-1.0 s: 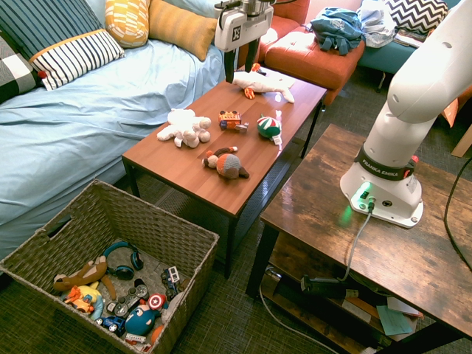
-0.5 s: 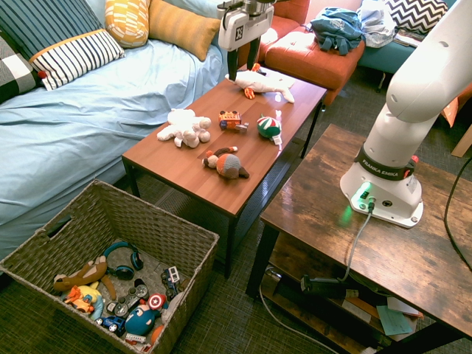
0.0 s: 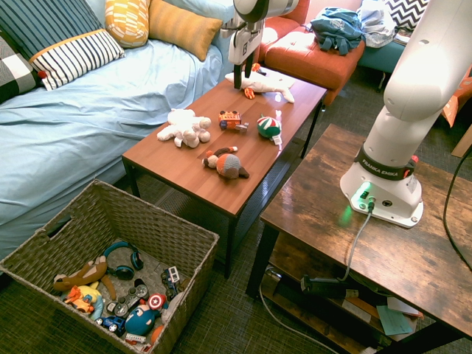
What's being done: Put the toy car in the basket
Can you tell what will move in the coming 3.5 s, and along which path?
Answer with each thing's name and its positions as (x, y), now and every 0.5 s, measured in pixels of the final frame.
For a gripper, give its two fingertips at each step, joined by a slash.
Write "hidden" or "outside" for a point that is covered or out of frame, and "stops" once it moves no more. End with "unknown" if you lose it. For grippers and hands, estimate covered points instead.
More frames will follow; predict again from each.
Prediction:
orange toy truck: (232, 122) (232, 122) (232, 122) (232, 122) (231, 117) (212, 110) (174, 128) (132, 182)
robot gripper: (237, 88)/(247, 77) (234, 111)/(241, 98) (226, 124)/(231, 109) (226, 123)/(230, 110) (226, 118)/(229, 109) (208, 110)/(210, 101) (168, 129)/(171, 118) (123, 183)/(127, 170)

